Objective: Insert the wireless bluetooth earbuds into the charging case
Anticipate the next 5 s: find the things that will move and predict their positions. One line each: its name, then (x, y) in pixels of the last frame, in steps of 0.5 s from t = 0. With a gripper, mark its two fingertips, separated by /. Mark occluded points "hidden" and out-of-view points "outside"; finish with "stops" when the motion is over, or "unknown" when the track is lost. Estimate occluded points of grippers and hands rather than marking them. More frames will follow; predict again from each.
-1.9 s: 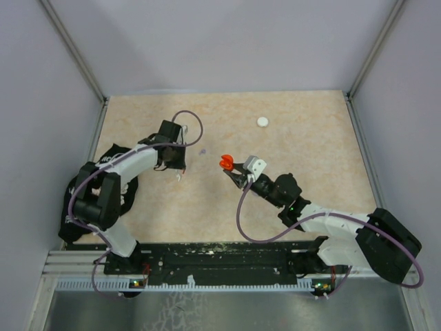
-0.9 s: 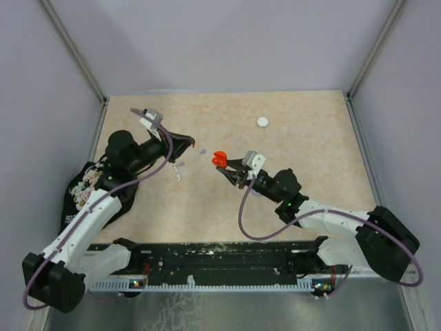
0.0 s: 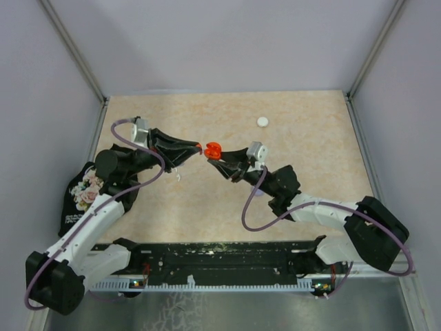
orange charging case: (213, 150) (210, 149) (209, 151) (209, 150) (209, 149) (211, 150) (214, 153) (210, 155) (209, 158) (228, 160) (253, 162)
orange earbud: (200, 148) (203, 147) (204, 147) (205, 148) (206, 149) (208, 151) (210, 154) hidden hidden hidden hidden
robot's left gripper: (199, 145)/(199, 146) (202, 145)/(202, 146) (204, 145)/(204, 146) (205, 147)/(205, 148) (204, 146)/(205, 152) (202, 140)/(206, 157) (204, 142)/(205, 158) (211, 146)/(207, 163) (211, 147)/(206, 165) (208, 148)/(206, 165) (189, 146)/(201, 156)
robot's right gripper: (209, 158)/(212, 152) (206, 156)/(209, 151) (204, 158)/(207, 153) (204, 158)/(207, 152) (204, 158)/(207, 152) (210, 154)/(212, 149) (212, 161)/(215, 155) (206, 163)/(208, 157) (205, 164)/(207, 159) (213, 158)/(215, 154) (245, 162)/(250, 161)

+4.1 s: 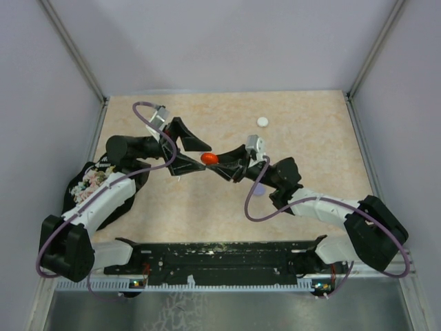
orange charging case: (209, 159) (234, 161) (259, 163) (279, 167) (275, 176) stops
robot's left gripper: (211, 149)/(206, 166) (204, 144)/(207, 160) (183, 148)/(198, 155) (169, 156)/(189, 159) (162, 156)/(183, 156) (155, 159)/(177, 159) (155, 159)/(178, 160) (155, 160)/(177, 160) (157, 160)/(179, 162) (160, 161)/(182, 164) (164, 162)/(185, 165)
robot's right gripper: (206, 163)/(208, 157) (220, 158)/(223, 154) (256, 164)/(260, 164) (276, 169)/(280, 171) (270, 180)/(274, 182) (269, 176)/(279, 182) (271, 168)/(287, 173) (264, 145)/(280, 147) (255, 130)/(270, 129) (255, 124)/(267, 123) (254, 133)/(264, 132)

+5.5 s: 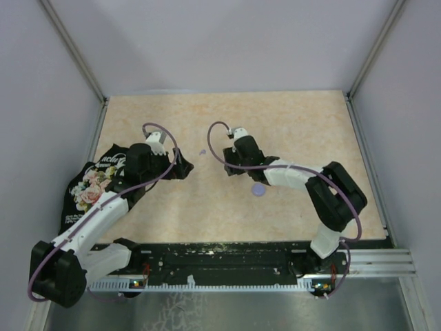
white charging case: hidden (213, 174) (207, 164) (207, 165) (203, 166) (200, 166) (197, 160) (197, 161) (196, 163) (198, 164) (203, 159)
robot's left gripper: (174, 164)/(192, 165) (187, 161)/(198, 160) (198, 164)/(204, 163) (203, 164)/(204, 164) (199, 159)/(199, 160) (198, 166)/(198, 166) (195, 158)/(195, 158) (195, 160)/(195, 160) (194, 161)/(194, 161) (195, 162)/(195, 162) (186, 164)/(192, 154)
robot's right gripper: (226, 168)/(237, 164) (209, 174)/(218, 166) (201, 168)/(210, 159) (200, 169)/(209, 159) (208, 175)/(216, 159) (208, 179)/(212, 163) (203, 176)/(209, 159) (200, 171)/(207, 155) (196, 172)/(200, 160) (196, 166)/(199, 160) (201, 162)/(205, 156)

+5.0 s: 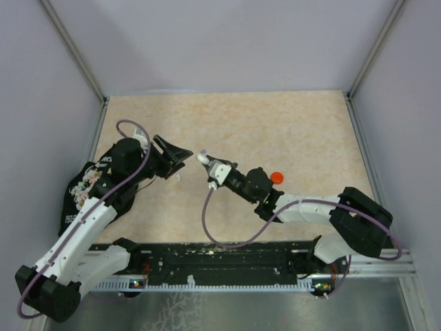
white charging case: (203, 159) (216, 152) (212, 161) (209, 167) (209, 168) (210, 169) (213, 170) (220, 170) (223, 171) stops
robot's left gripper: (185, 163)/(192, 153) (186, 148)/(197, 159) (196, 149)/(203, 169) (202, 154)/(207, 172) (203, 153)/(207, 169) (201, 148)/(206, 164) (194, 146)/(203, 161) (173, 157)/(189, 160) (170, 170)/(182, 171) (173, 174)/(181, 174) (177, 177)/(185, 177)
robot's right gripper: (203, 161)/(206, 156) (214, 157)/(217, 151) (209, 169)/(210, 163) (208, 172)/(208, 166) (207, 174)/(208, 168) (208, 177)/(209, 171) (211, 176)/(212, 170) (220, 176)/(222, 171) (222, 177)/(225, 172) stops

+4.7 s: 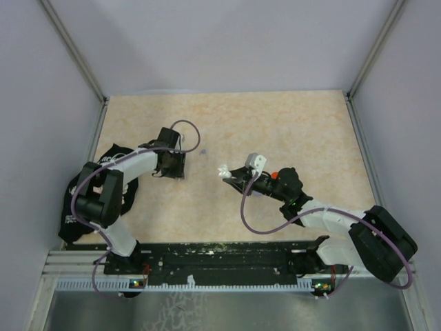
white charging case: (225, 172) (225, 172) (225, 172) (226, 173) (226, 173) (227, 172) (227, 167) (225, 161) (222, 158) (216, 156) (214, 157)
white earbud: (178, 177) (180, 177) (181, 178) (182, 178) (183, 178) (183, 178) hidden hidden (207, 146) (208, 148) (210, 151)
robot's left gripper: (175, 177)/(183, 177) (180, 177)/(187, 177) (183, 175)/(189, 176) (182, 176)/(187, 177) (183, 177)/(187, 178) (184, 178)/(186, 179) (194, 153)/(196, 153) (203, 142)/(205, 142) (208, 147)/(208, 148) (208, 149)/(208, 149) (211, 151)/(210, 152)
robot's right gripper: (224, 177)/(226, 172) (224, 178)/(226, 173) (224, 179)/(227, 174) (225, 179)/(227, 173) (226, 178)/(228, 173) (226, 178)/(229, 173) (226, 173)/(228, 167) (225, 165)/(228, 160) (219, 165)/(222, 159) (214, 162)/(216, 156) (209, 164)/(212, 158)

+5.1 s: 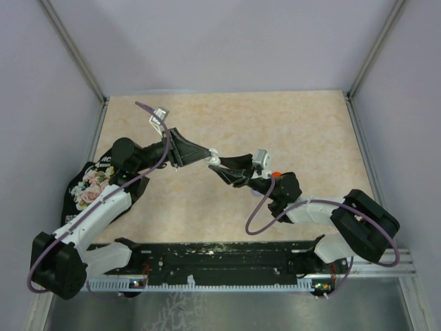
white charging case: (214, 157) (214, 157) (214, 157) (214, 157) (214, 156) (214, 157) (212, 157) (211, 158) (211, 159) (210, 162) (208, 168)
robot's left gripper: (211, 151)/(211, 152) (212, 153)/(212, 153) (213, 154)/(213, 154) (213, 153)/(214, 153) (209, 151)/(212, 152) (207, 151)/(210, 152) (207, 153)/(210, 154) (210, 153)/(212, 155) (210, 155)/(212, 157) (210, 157)/(211, 160) (210, 159)/(212, 165)
robot's right gripper: (209, 164)/(212, 158) (209, 163)/(212, 157) (209, 163)/(212, 157) (209, 163)/(212, 157) (210, 162)/(213, 157) (210, 163)/(213, 157) (209, 163)/(212, 157) (207, 163)/(210, 157) (207, 165)/(209, 159) (204, 169)/(205, 163) (203, 174)/(203, 168)

